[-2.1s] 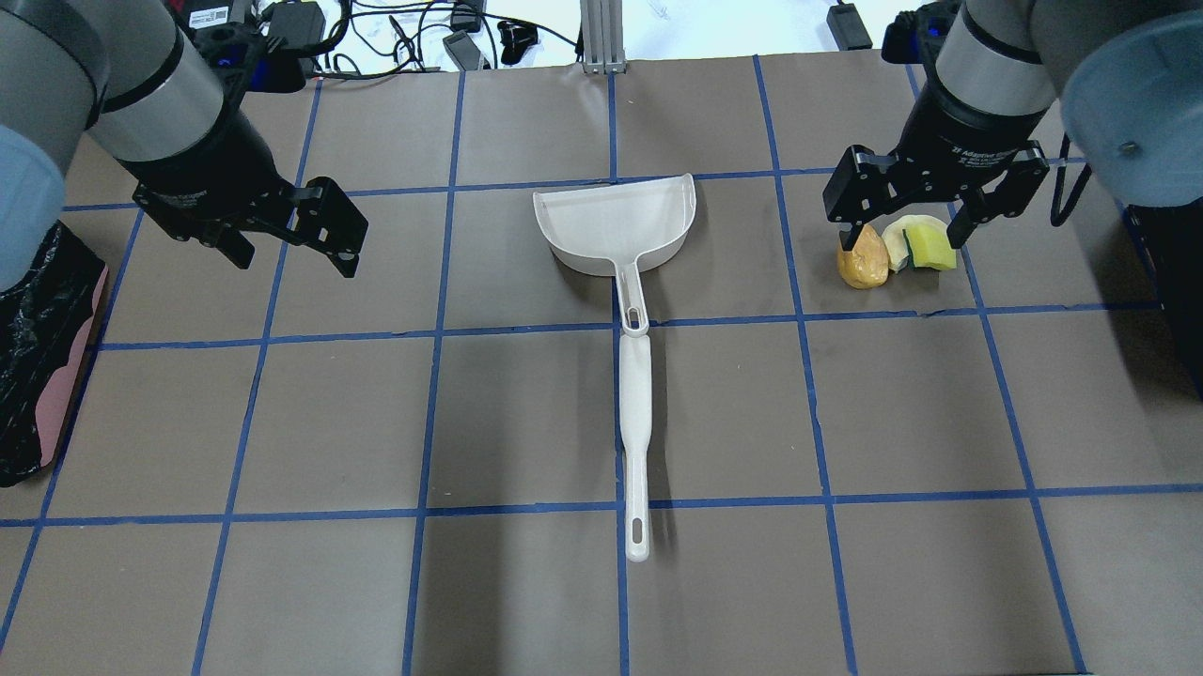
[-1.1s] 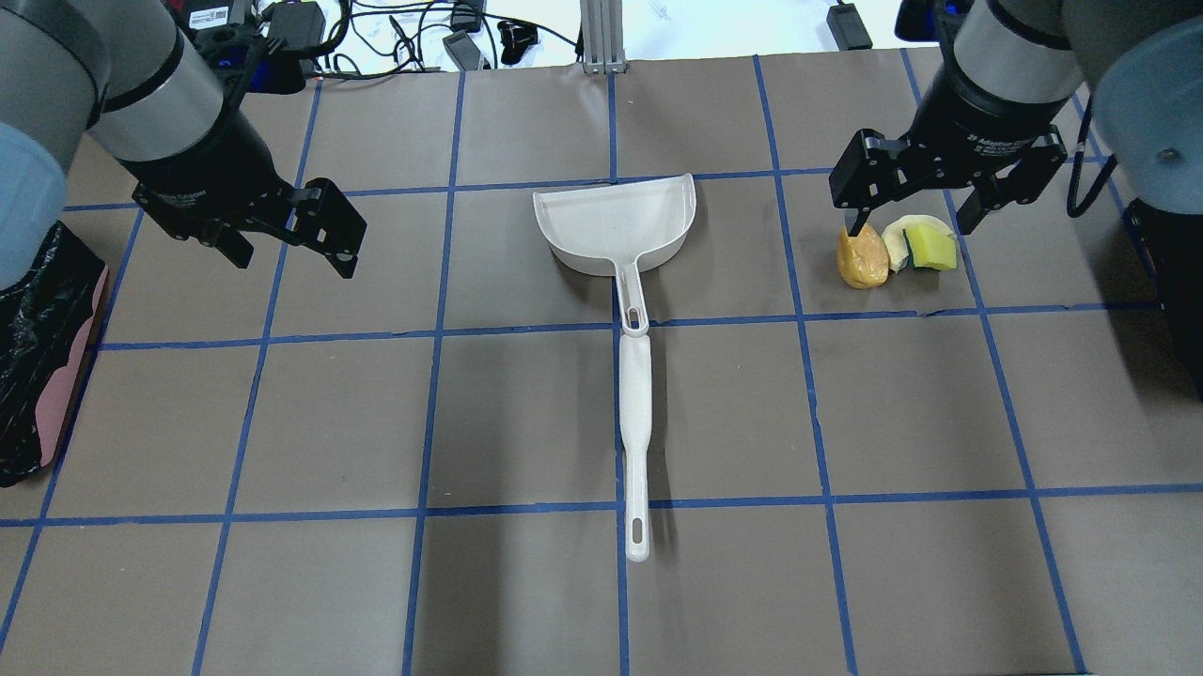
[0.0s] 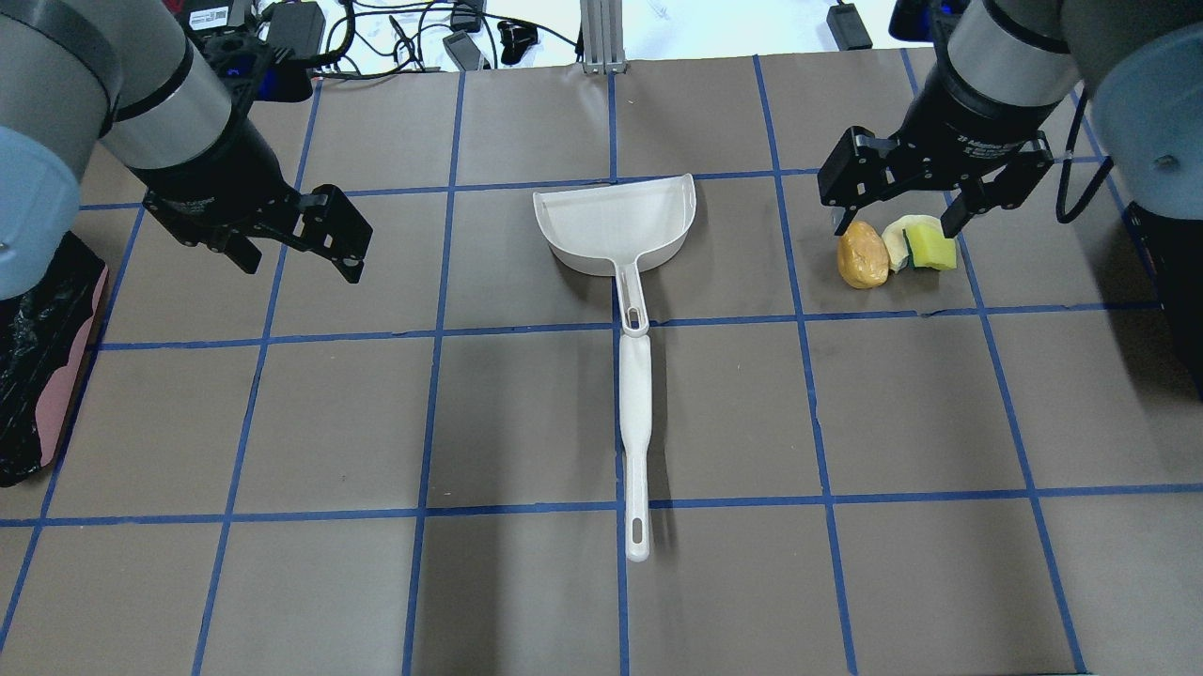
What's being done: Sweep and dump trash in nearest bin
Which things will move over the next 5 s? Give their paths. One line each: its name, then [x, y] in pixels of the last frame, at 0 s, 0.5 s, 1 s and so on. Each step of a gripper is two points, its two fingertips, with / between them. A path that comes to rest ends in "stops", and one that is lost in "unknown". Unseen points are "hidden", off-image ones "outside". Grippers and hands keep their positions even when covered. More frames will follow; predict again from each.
white hand brush: [635, 441] [635, 441] [635, 441] [635, 441] [635, 441] [635, 441] [635, 441] [635, 441] [635, 441] [633, 429] [631, 415]
robot's left gripper: [260, 267]/[355, 275] [291, 286]/[382, 295] [392, 360]/[484, 371] [493, 429]/[582, 440] [539, 486]/[622, 496] [574, 500]/[655, 510] [593, 507]/[671, 518] [602, 515]/[662, 524] [608, 518]/[658, 525] [623, 516]/[646, 518] [617, 495]/[641, 496]
robot's right gripper: [834, 230]/[935, 235] [769, 221]/[863, 226] [698, 219]/[783, 221] [634, 237]/[708, 237] [585, 265]/[656, 259] [583, 287]/[648, 273] [604, 308]/[663, 295] [606, 307]/[662, 296] [609, 311]/[657, 302] [614, 310]/[650, 304] [622, 299]/[646, 294]

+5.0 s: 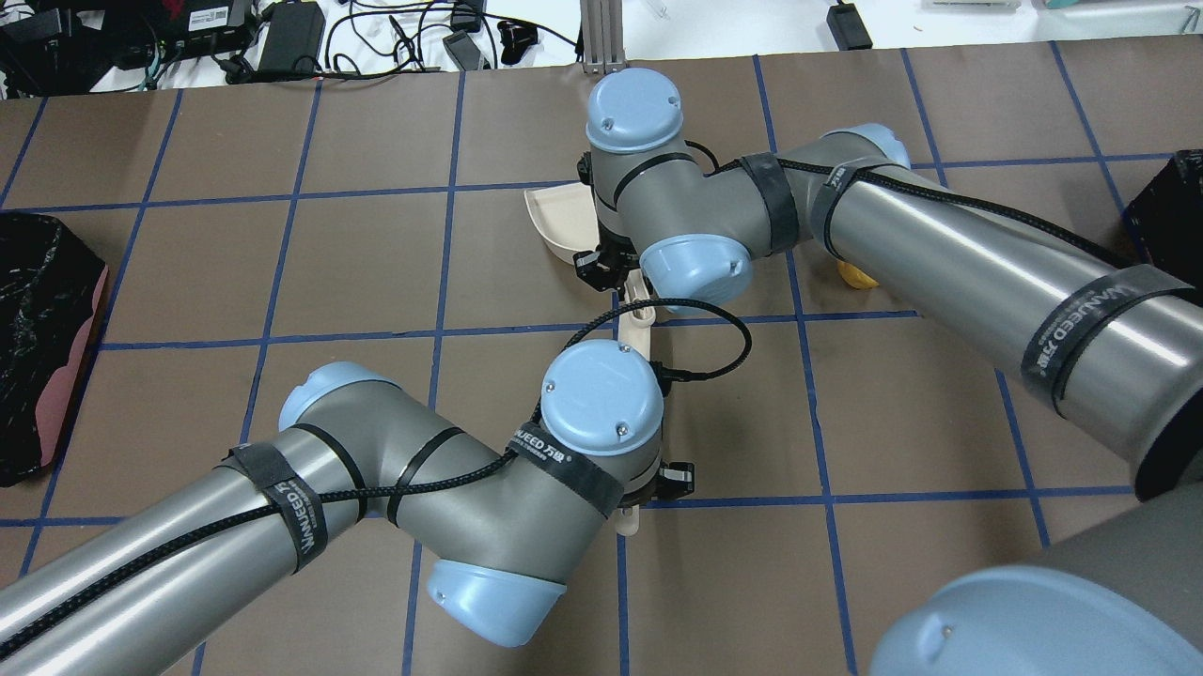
white dustpan: [609, 227] [691, 180] [772, 132] [877, 133] [983, 150] [1043, 183] [1065, 201] [1058, 211] [1052, 221] [1046, 230] [1040, 235]
white hand brush: [632, 417] [615, 374] [598, 330] [620, 271] [657, 214] [717, 206] [761, 218] [789, 236] [817, 254] [847, 263] [881, 259]
robot's left gripper: [618, 496]/[641, 497] [603, 480]/[626, 481] [583, 417]/[607, 417] [603, 354]/[626, 351] [651, 301]/[673, 296] [721, 280]/[741, 274] [773, 284]/[794, 279] [813, 306]/[833, 300] [838, 328]/[858, 322] [854, 332]/[875, 325] [892, 325]/[912, 317]
robot's right gripper: [621, 301]/[645, 296] [689, 239]/[714, 233] [829, 190]/[852, 178] [986, 170]/[1001, 150] [1110, 178]/[1116, 156] [1200, 198]/[1198, 175] outside outside/[1201, 202] [1191, 238]/[1188, 217] [1189, 240]/[1186, 219] [1178, 249]/[1175, 228]

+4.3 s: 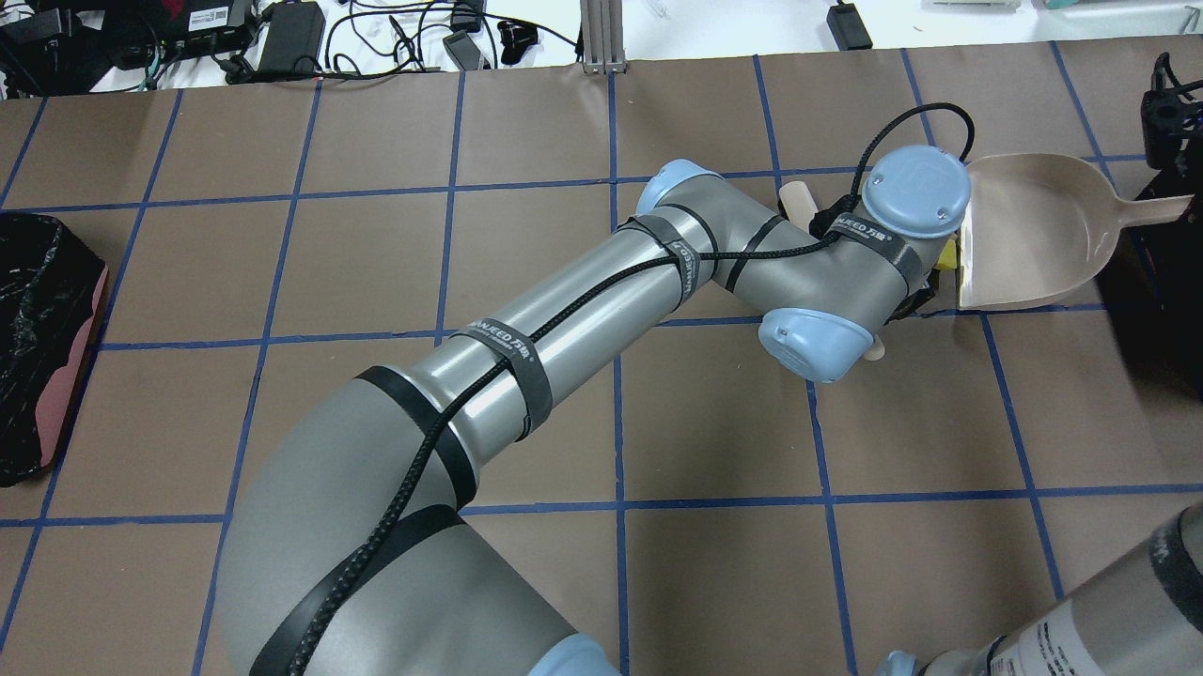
white dustpan: [1049, 227] [1043, 233] [1036, 238] [1030, 244] [1028, 244] [1027, 245] [1025, 246] [1019, 247] stops
white hand brush: [833, 265] [866, 261] [899, 257] [933, 254] [972, 258] [979, 259] [980, 259] [944, 238] [869, 196] [871, 199] [895, 206]
yellow-green sponge piece: [938, 246] hidden hidden hidden [966, 193] stops
robot's left gripper: [846, 334]/[866, 327] [873, 329]/[893, 322] [917, 321]/[937, 313] [957, 322]/[979, 313] [1002, 331]/[1024, 320] [1032, 347]/[1055, 335] [1062, 353]/[1086, 340] [959, 303]/[982, 294] [874, 266]/[895, 259] [874, 264]/[894, 259] [897, 274]/[918, 270]
robot's right gripper: [1189, 240]/[1186, 219] [1183, 244]/[1180, 223] [1175, 253]/[1172, 232] [1166, 261]/[1162, 240] [1162, 262]/[1158, 242] [1161, 263]/[1157, 243] [1156, 264]/[1152, 243] [1144, 261]/[1138, 241] stops

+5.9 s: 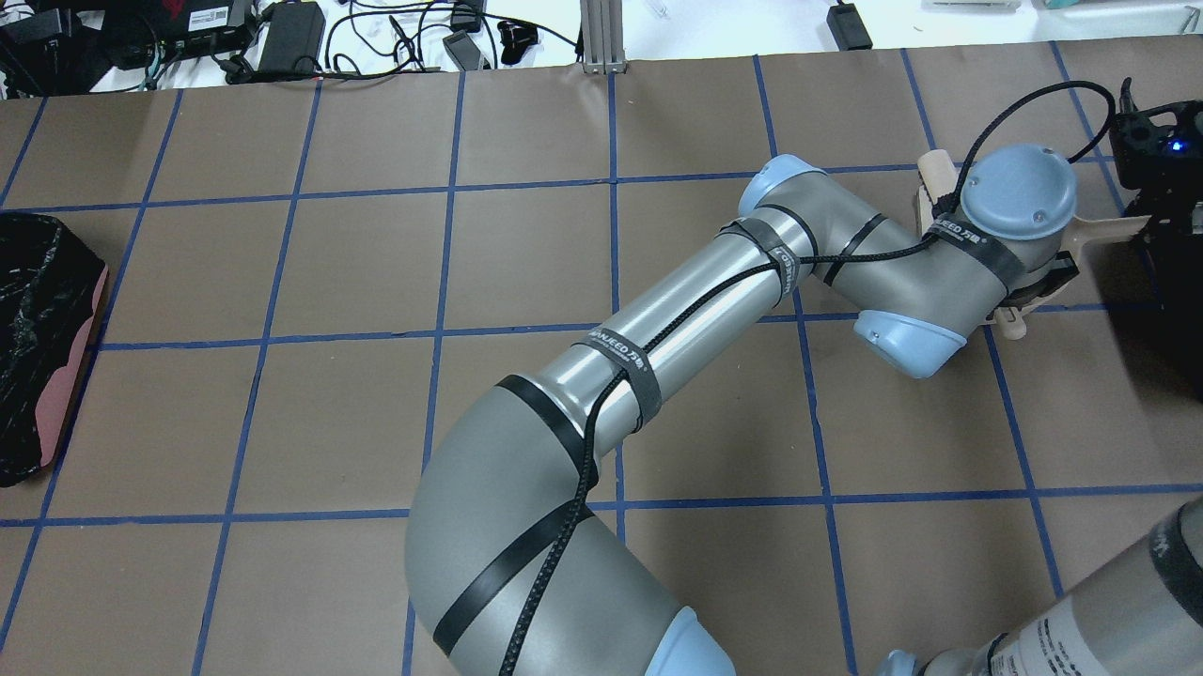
white dustpan: [1011, 246] [1018, 239] [1028, 224] [1062, 174] hidden hidden hidden hidden hidden hidden hidden
white hand brush: [972, 238] [951, 203] [878, 135] [729, 111] [661, 180] [634, 284] [607, 388] [608, 409] [613, 424] [625, 436] [639, 442]
golden bread roll: hidden [987, 265] [992, 249] [1029, 200] hidden hidden hidden hidden hidden hidden hidden
yellow-green sponge piece: hidden [1011, 195] [1017, 181] [1056, 132] hidden hidden hidden hidden hidden hidden hidden
pale curved food piece: hidden hidden [989, 190] [1024, 143] hidden hidden hidden hidden hidden hidden hidden
robot's left gripper: [986, 310]/[1009, 303] [973, 283]/[997, 276] [897, 217]/[921, 208] [728, 191]/[750, 184] [641, 290]/[663, 287] [601, 401]/[625, 399] [589, 469]/[612, 469] [589, 485]/[612, 486] [593, 498]/[616, 500] [588, 502]/[630, 506] [572, 453]/[653, 460]
robot's right gripper: [1142, 260]/[1137, 239] [1145, 257]/[1141, 236] [1162, 251]/[1159, 229] [1181, 240]/[1181, 218] outside outside outside outside outside outside outside

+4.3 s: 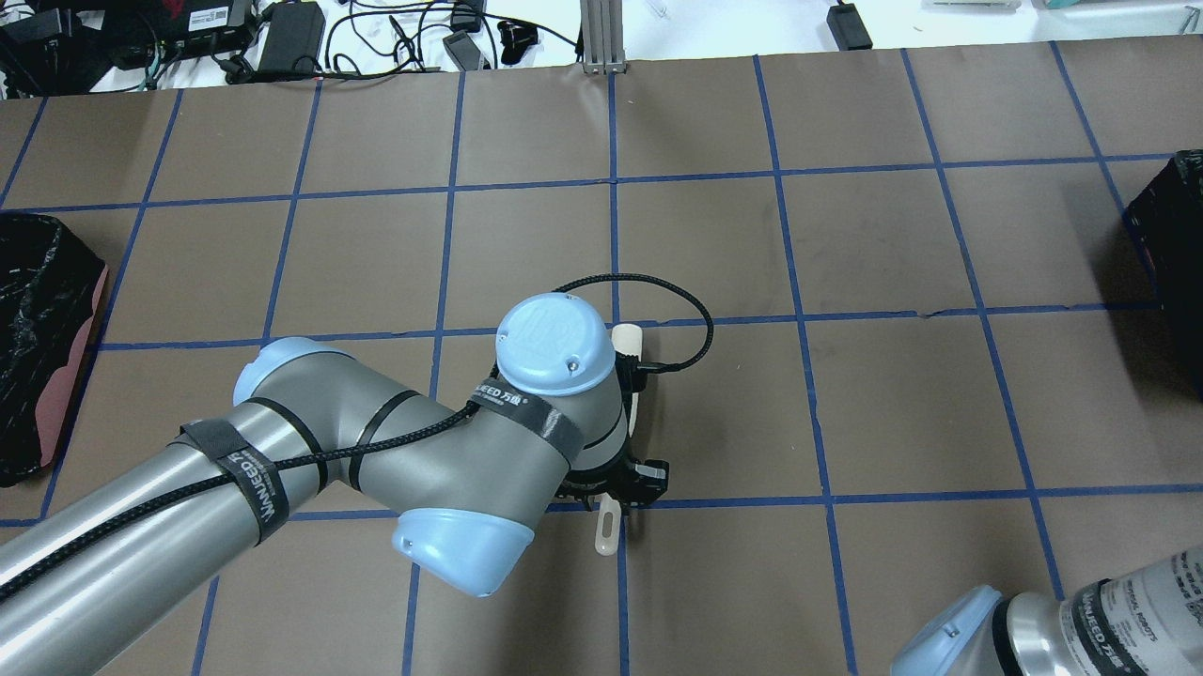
white dustpan: hidden hidden hidden hidden hidden hidden hidden hidden hidden [951, 41] [797, 68]
white hand brush: [618, 434] [633, 440] [647, 446] stops
robot's left gripper: [593, 503]/[624, 506] [569, 484]/[647, 491] [557, 380]/[644, 384] [413, 247]/[500, 233] [270, 212]/[359, 200] [230, 225]/[324, 217] [195, 221]/[291, 220] [223, 227]/[318, 221] [225, 239]/[321, 233] stops
robot's right gripper: outside outside outside outside outside outside outside outside outside [1073, 92]/[1095, 74] [843, 130]/[870, 121]

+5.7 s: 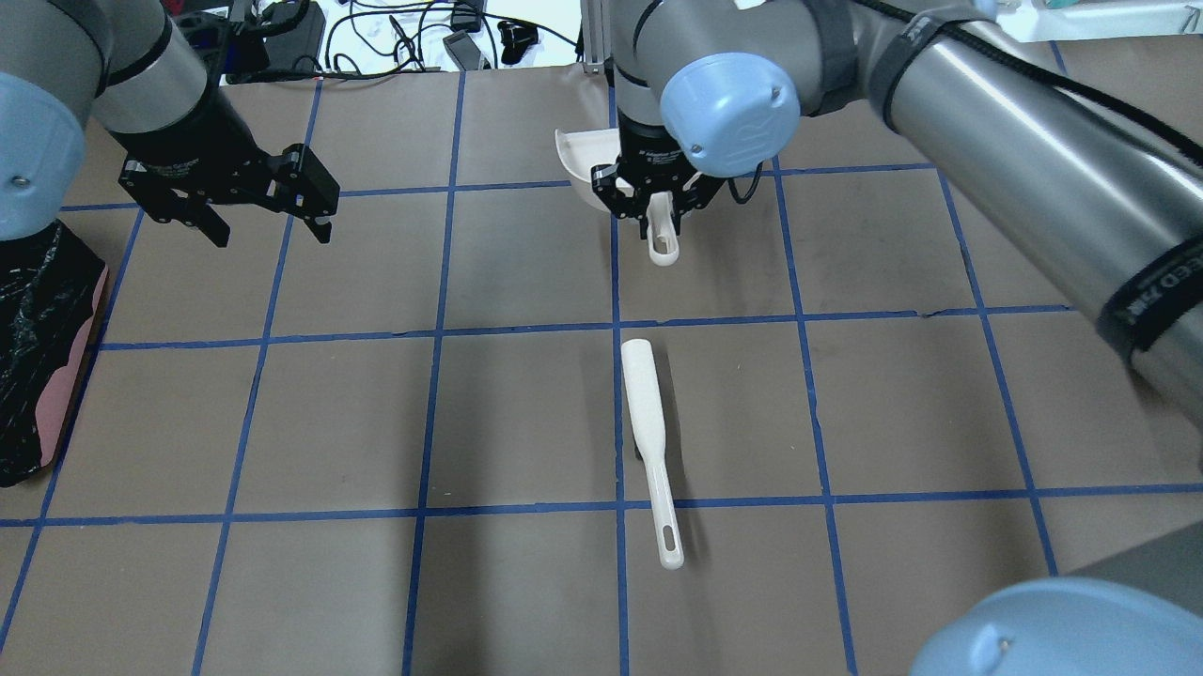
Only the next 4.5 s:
white dustpan: [639, 177] [627, 205] [615, 234] stops
robot's right gripper: [647, 237]/[674, 234] [613, 293]/[639, 291] [612, 301]/[638, 299] [614, 302]/[640, 300] [616, 307]/[641, 305] [615, 302]/[640, 299] [614, 297]/[638, 295] [614, 297]/[639, 295] [613, 296]/[641, 294] [598, 288]/[653, 283]

